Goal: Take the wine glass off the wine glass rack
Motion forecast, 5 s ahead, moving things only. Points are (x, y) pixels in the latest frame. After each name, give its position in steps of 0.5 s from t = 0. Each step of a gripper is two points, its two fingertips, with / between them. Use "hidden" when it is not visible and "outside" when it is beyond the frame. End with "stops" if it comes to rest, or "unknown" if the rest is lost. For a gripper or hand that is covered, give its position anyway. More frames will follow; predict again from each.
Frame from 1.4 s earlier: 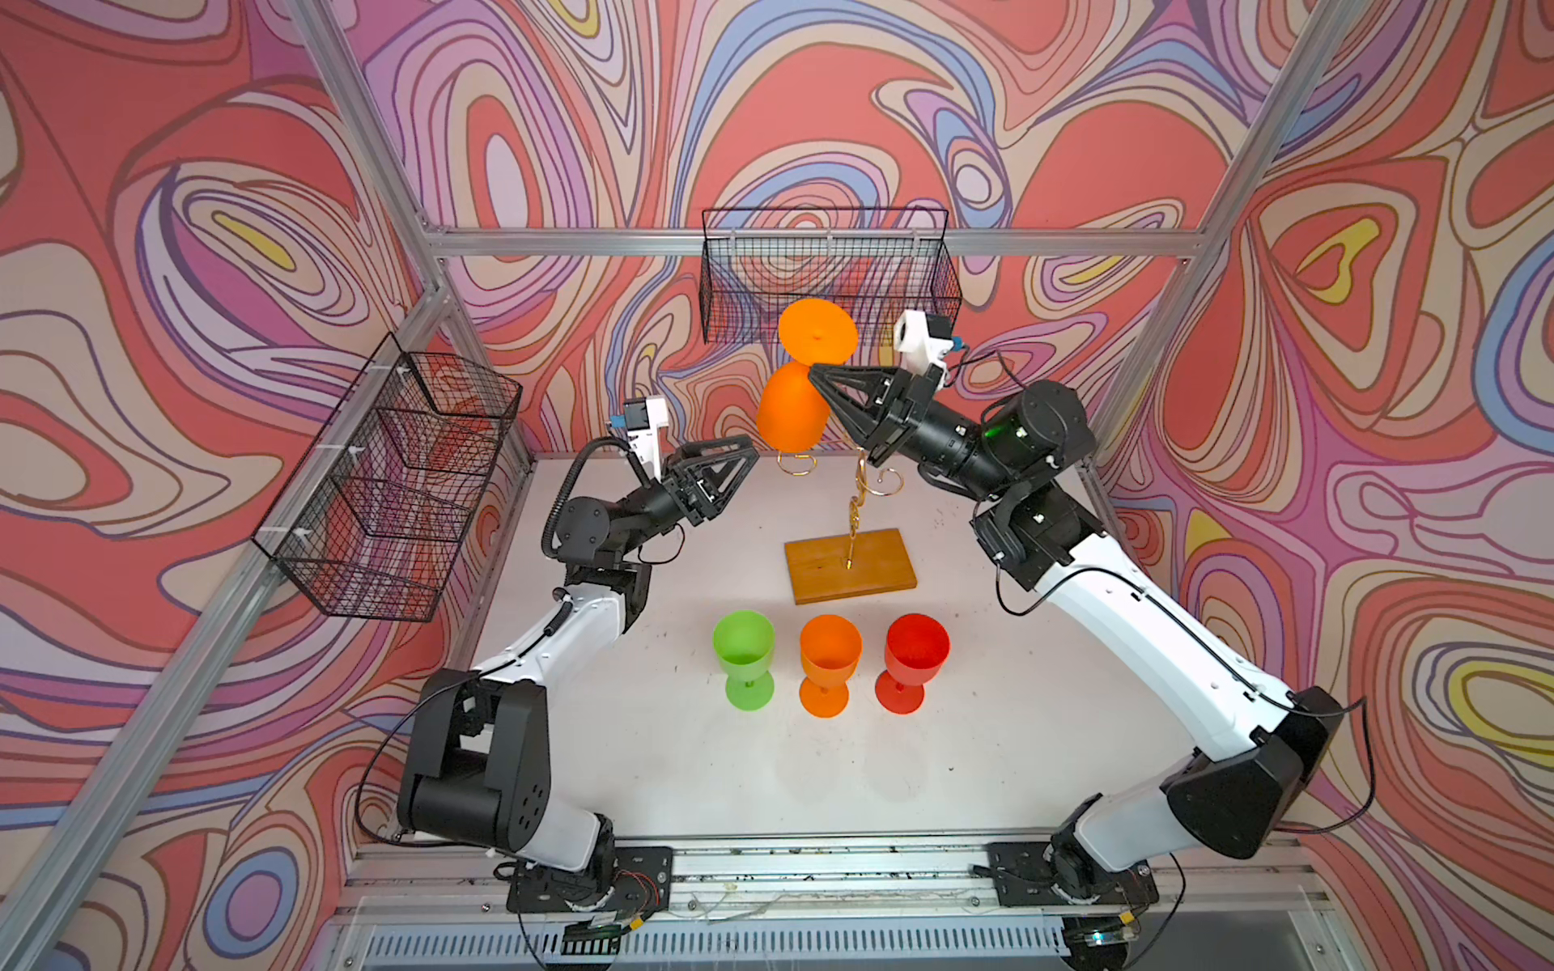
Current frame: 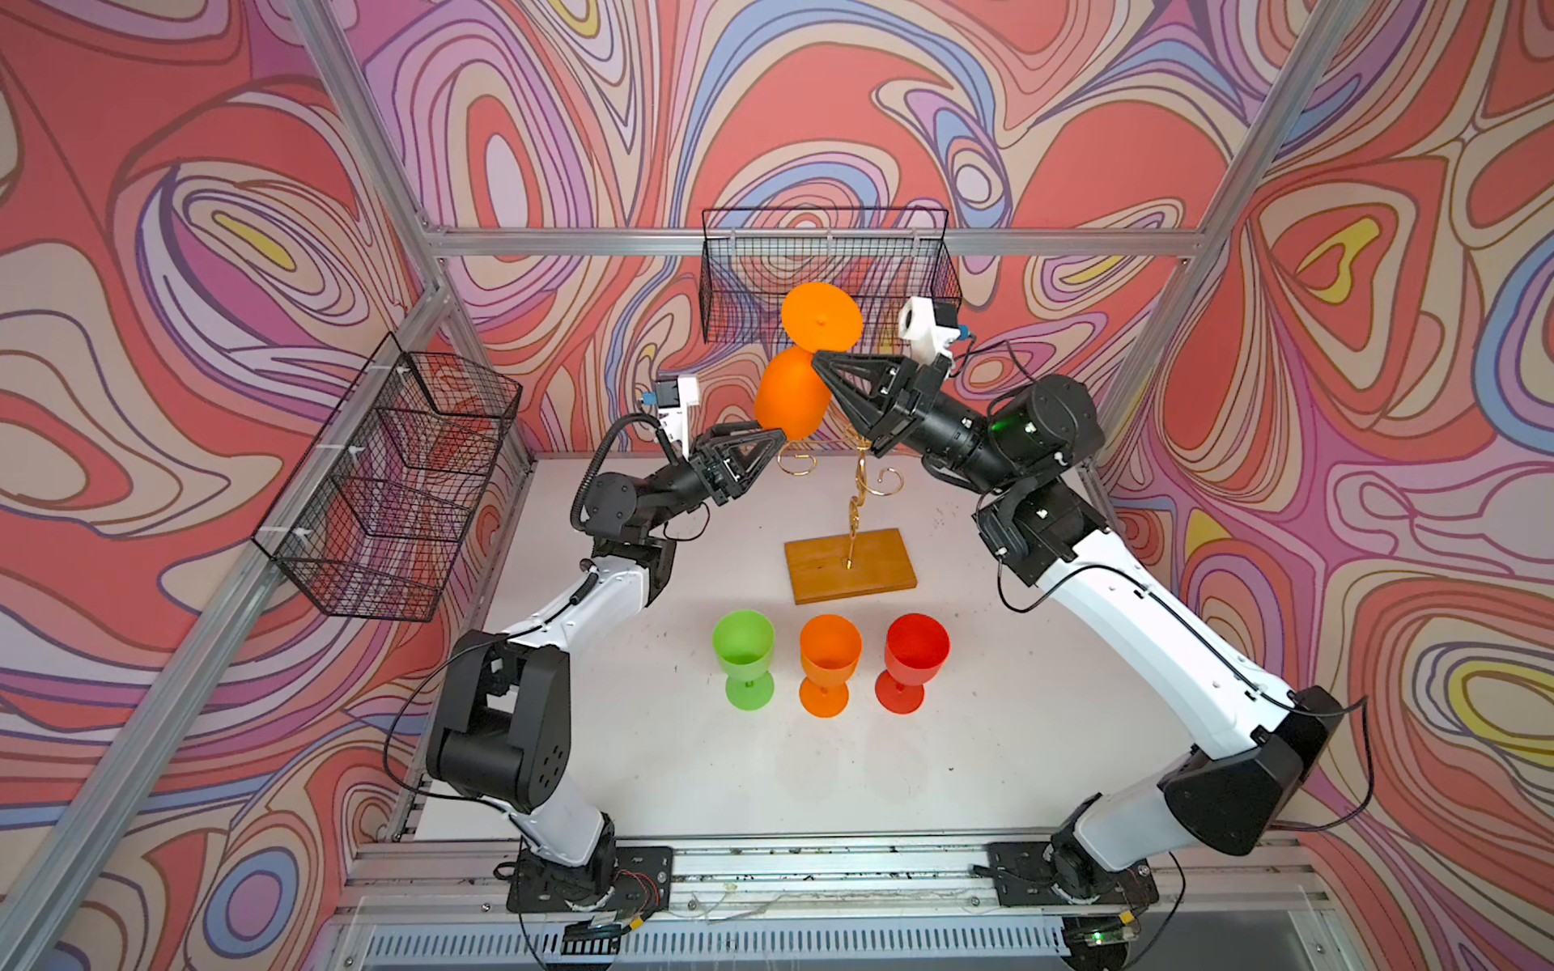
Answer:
orange wine glass: (801, 369) (802, 367) (803, 365) (800, 358) (814, 394) (810, 479) (735, 527) (730, 508) (736, 499) stops
green wine glass: (745, 658) (745, 658) (745, 658) (745, 658) (745, 658) (742, 665) (731, 693) (712, 778) (758, 787) (763, 787) (735, 787)
robot's left gripper: (780, 425)/(783, 436) (778, 423)/(782, 433) (775, 419)/(778, 430) (775, 420)/(777, 426) (775, 422)/(775, 424) (775, 426)/(775, 426) (761, 433)/(761, 433) (742, 436)/(742, 436) (725, 450)/(725, 450) (691, 473)/(715, 470) (677, 466)/(711, 457)
robot's right gripper: (816, 357)/(816, 357) (816, 356)/(816, 356) (820, 353)/(820, 353) (830, 345)/(830, 345) (840, 347)/(840, 347) (836, 357)/(836, 357) (842, 373)/(842, 373) (857, 389)/(857, 389) (863, 411)/(863, 411) (801, 474)/(801, 474) (863, 444)/(863, 444)

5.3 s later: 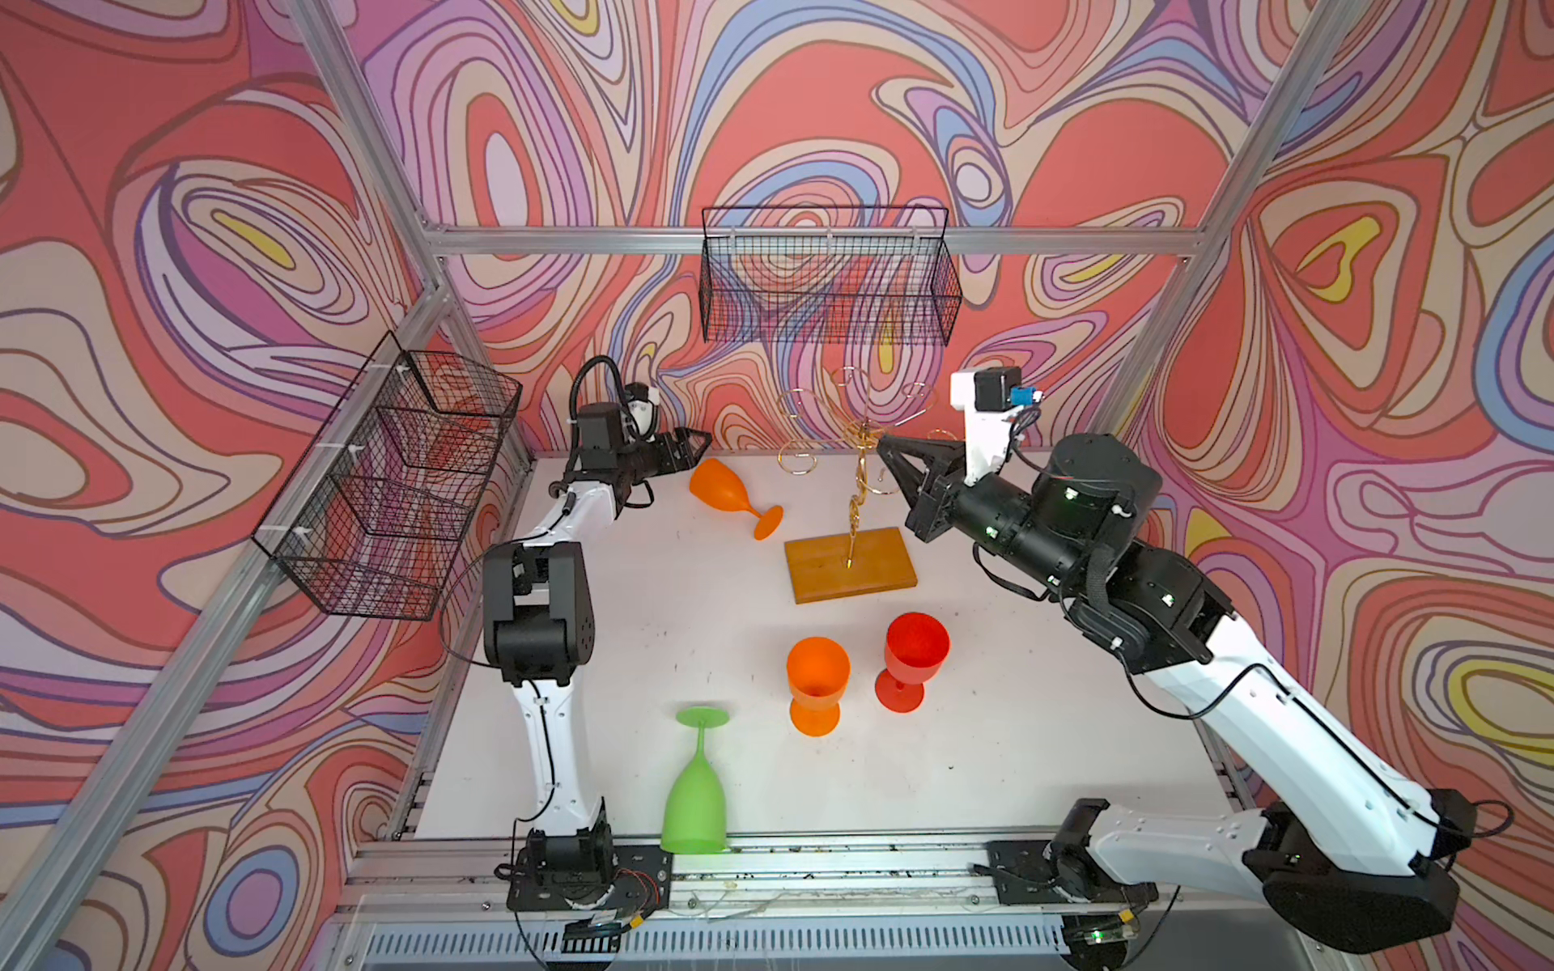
robot's left gripper: (678, 444)/(709, 438) (682, 472)/(706, 467) (684, 478)/(702, 474) (683, 504)/(700, 502) (686, 517)/(691, 515) (684, 503)/(692, 500) (689, 527)/(700, 519) (696, 493)/(707, 486) (704, 499)/(717, 493) (695, 475)/(710, 469) (710, 470)/(729, 463)
robot's right gripper: (879, 445)/(879, 445) (888, 445)/(888, 445) (880, 447)/(880, 447) (880, 447)/(880, 447) (886, 452)/(886, 452) (896, 456)/(896, 456) (896, 456)/(896, 456) (903, 456)/(903, 456) (908, 459)/(908, 459) (911, 458)/(911, 458) (873, 462)/(873, 462)

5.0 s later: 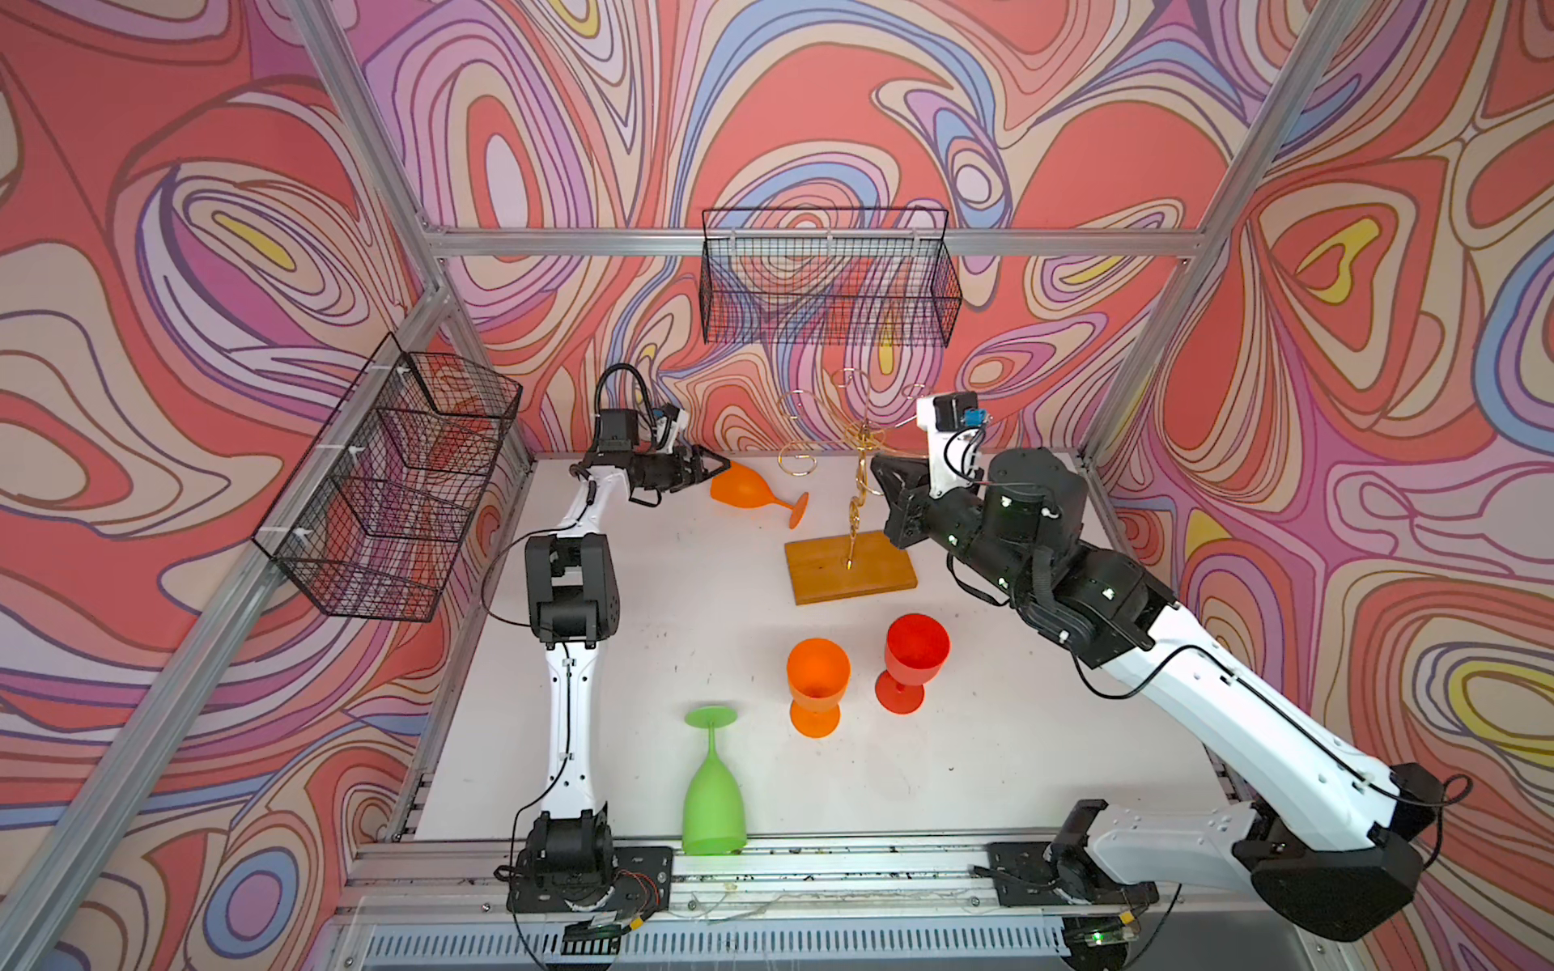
orange wine glass: (753, 493) (755, 491) (757, 492) (758, 494) (760, 497) (761, 498) (761, 486) (751, 478) (739, 484) (722, 509) (721, 539)
robot's left gripper: (710, 470)/(729, 463) (713, 465)/(735, 460) (717, 468)/(738, 462) (721, 478)/(740, 470) (725, 488)/(742, 477) (732, 501)/(743, 491) (745, 493)/(745, 493) (745, 491)/(745, 491) (728, 467)/(729, 466) (712, 513)/(713, 513) (723, 553)/(725, 553)
robot's right gripper: (873, 462)/(873, 462) (875, 461)/(875, 461) (882, 458)/(882, 458) (888, 459)/(888, 459) (893, 460)/(893, 460) (893, 460)/(893, 460) (898, 459)/(898, 459) (898, 458)/(898, 458) (903, 463)/(903, 463) (915, 461)/(915, 461) (934, 461)/(934, 461)

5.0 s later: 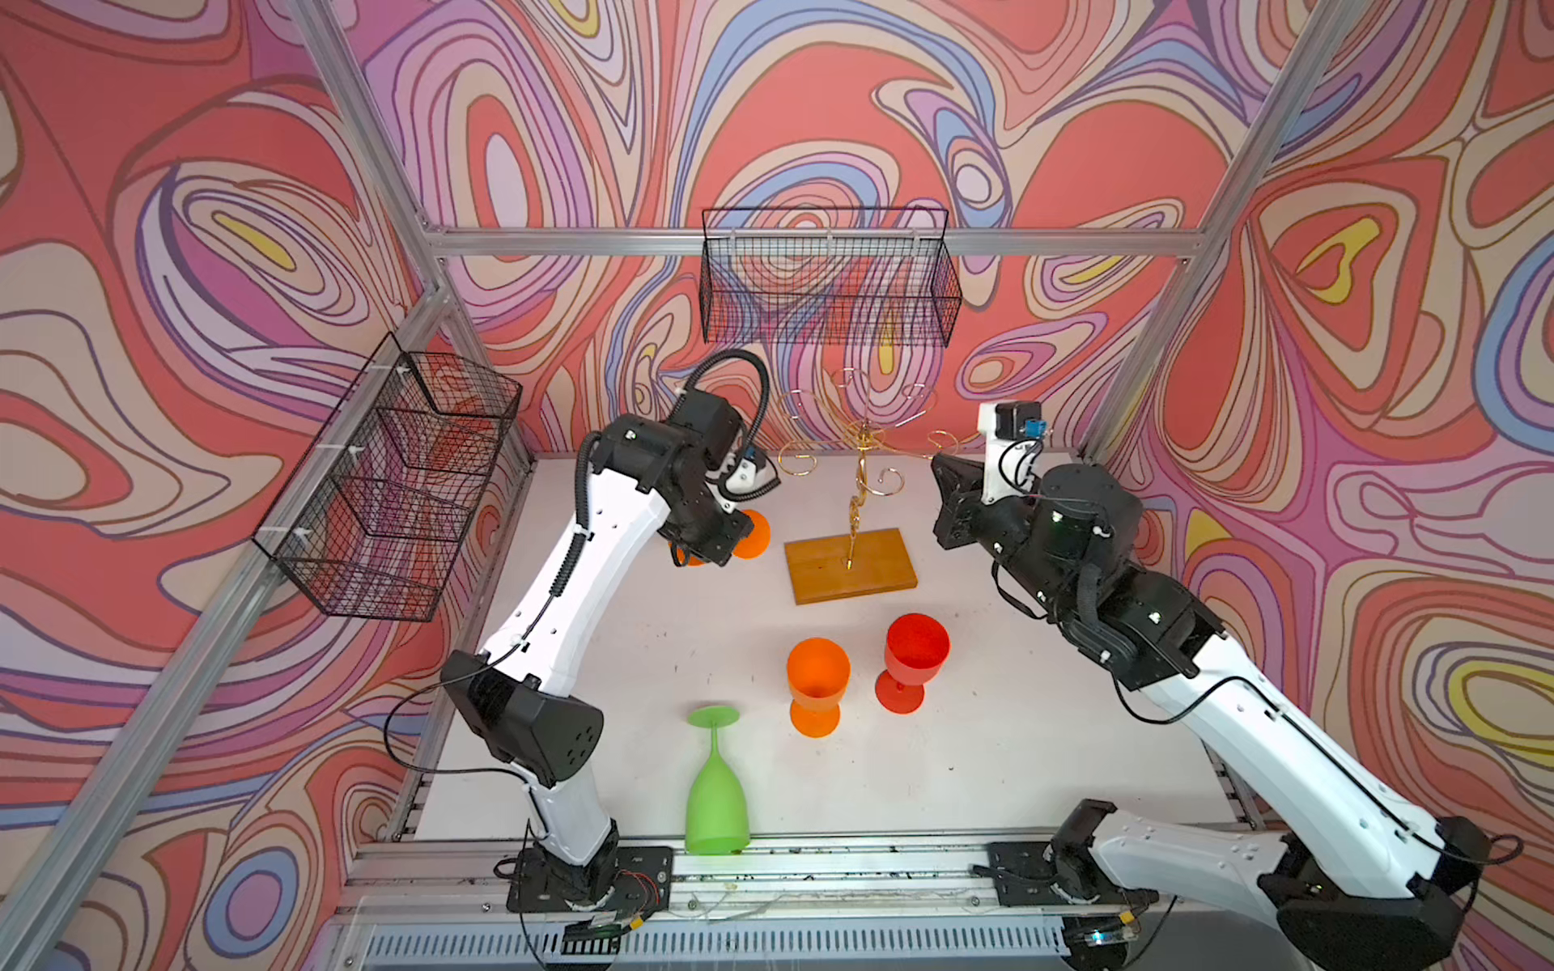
orange wine glass: (721, 539) (729, 585) (735, 608) (738, 619) (738, 633) stops
robot's left gripper: (723, 553)/(725, 553) (735, 601)/(736, 602) (742, 622)/(743, 624) (747, 631)/(749, 632) (746, 639)/(747, 640) (738, 639)/(750, 652) (728, 609)/(763, 648) (691, 566)/(740, 614) (615, 604)/(677, 643) (604, 588)/(674, 611) (540, 538)/(629, 541)
robot's right gripper: (934, 461)/(934, 461) (949, 460)/(949, 460) (948, 462)/(948, 462) (949, 462)/(949, 462) (950, 461)/(950, 461) (950, 462)/(950, 462) (948, 463)/(948, 463) (947, 463)/(947, 463) (937, 464)/(937, 464) (863, 504)/(863, 504) (774, 674)/(774, 674)

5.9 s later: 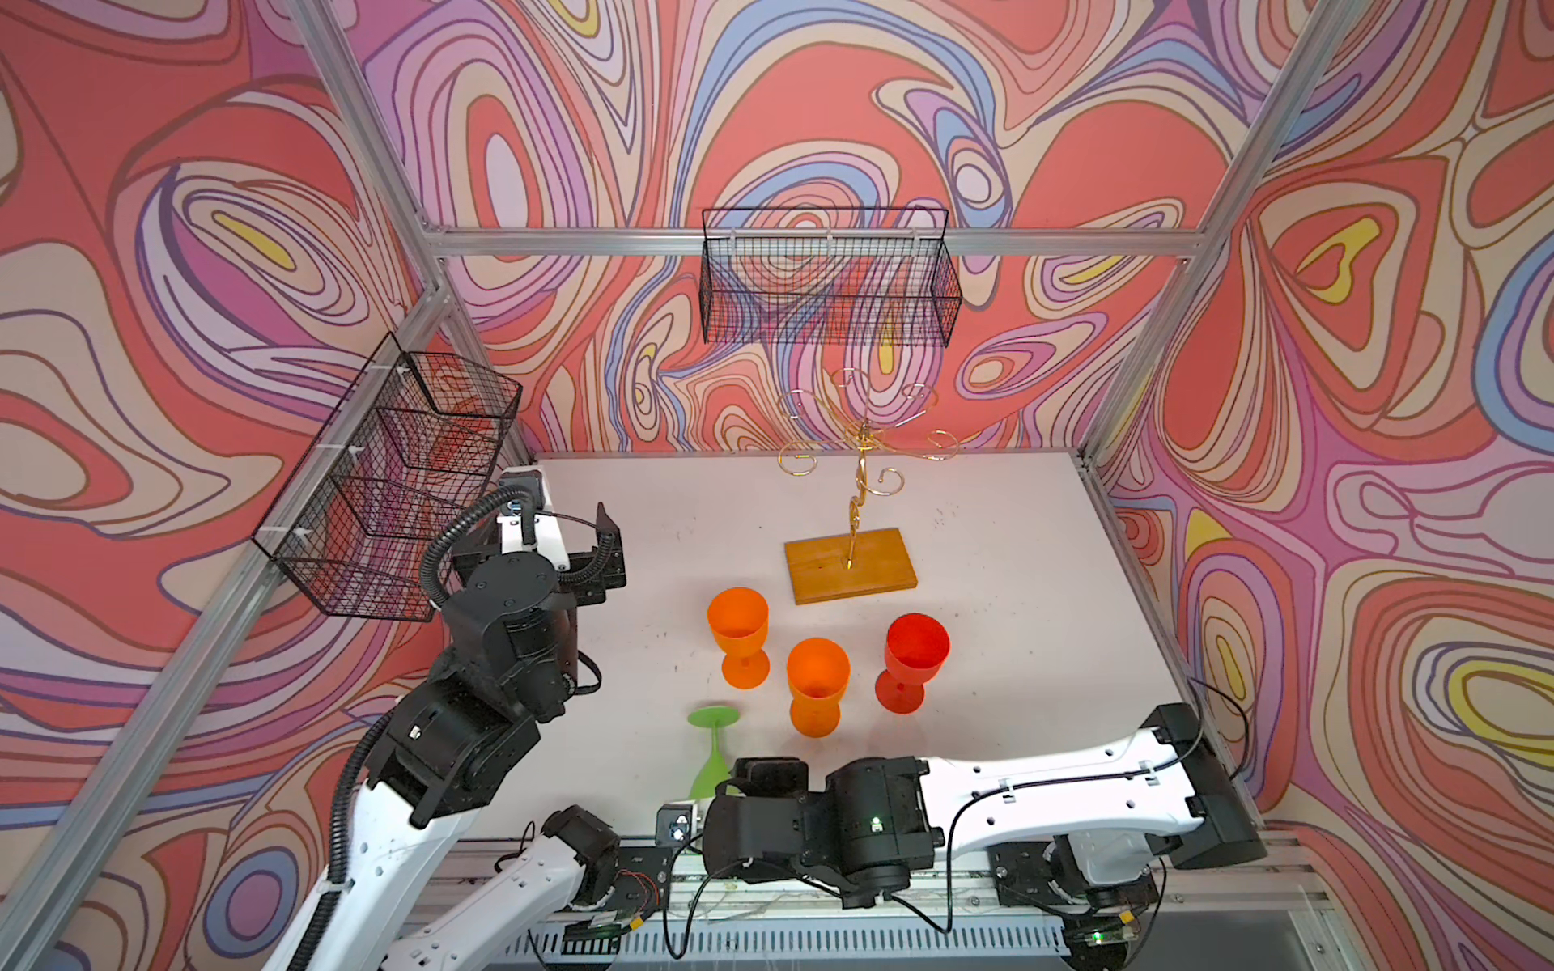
green wine glass: (716, 787) (716, 787) (716, 787) (716, 787) (716, 787) (716, 777) (709, 755) (681, 771) (653, 788) (631, 803) (629, 813)
robot's right gripper: (735, 830)/(738, 777) (728, 838)/(726, 790) (721, 849)/(718, 795) (721, 852)/(718, 800) (722, 845)/(719, 794) (723, 822)/(722, 787) (721, 796)/(721, 787) (722, 788)/(722, 788) (709, 765)/(712, 756) (702, 780)/(715, 753) (718, 793)/(730, 776)

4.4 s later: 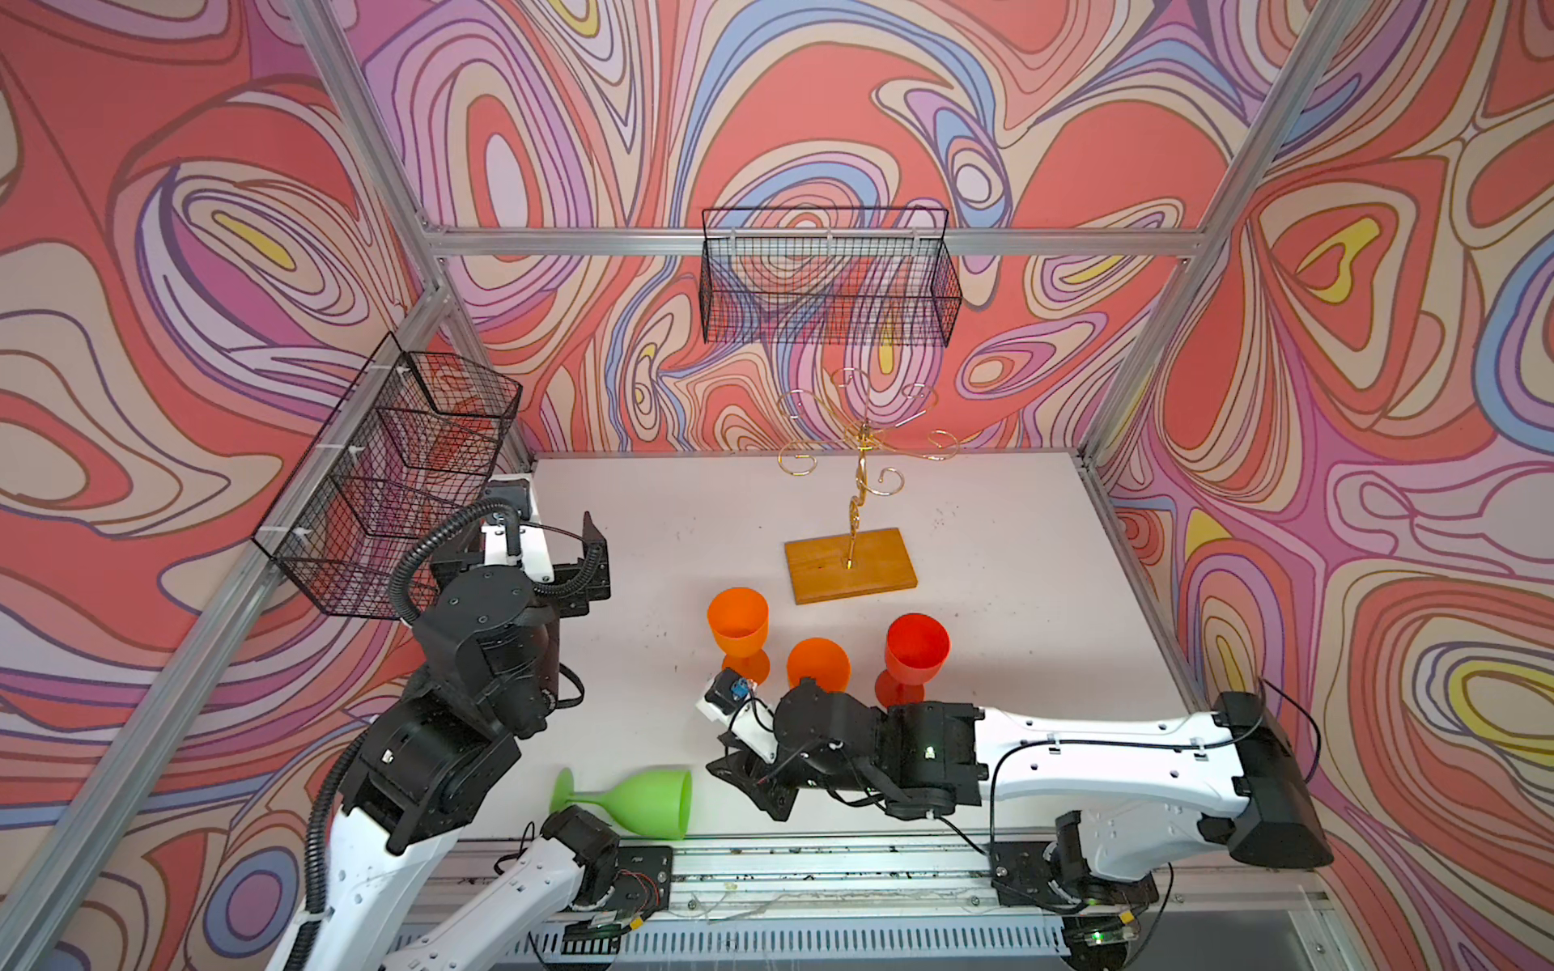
robot's left gripper: (483, 522)/(584, 517) (492, 518)/(592, 516) (494, 515)/(594, 514) (491, 511)/(593, 511) (486, 512)/(589, 512) (486, 512)/(589, 512) (476, 510)/(581, 510) (468, 512)/(576, 512) (464, 512)/(572, 512) (455, 515)/(564, 514) (451, 516)/(562, 515)
robot's right gripper: (709, 769)/(721, 746) (713, 790)/(725, 771) (699, 806)/(710, 796) (681, 804)/(696, 798) (673, 798)/(690, 795) (669, 806)/(688, 806) (669, 811)/(688, 812) (664, 813)/(682, 815) (658, 809)/(671, 810) (651, 805)/(660, 806) (647, 802)/(647, 802)

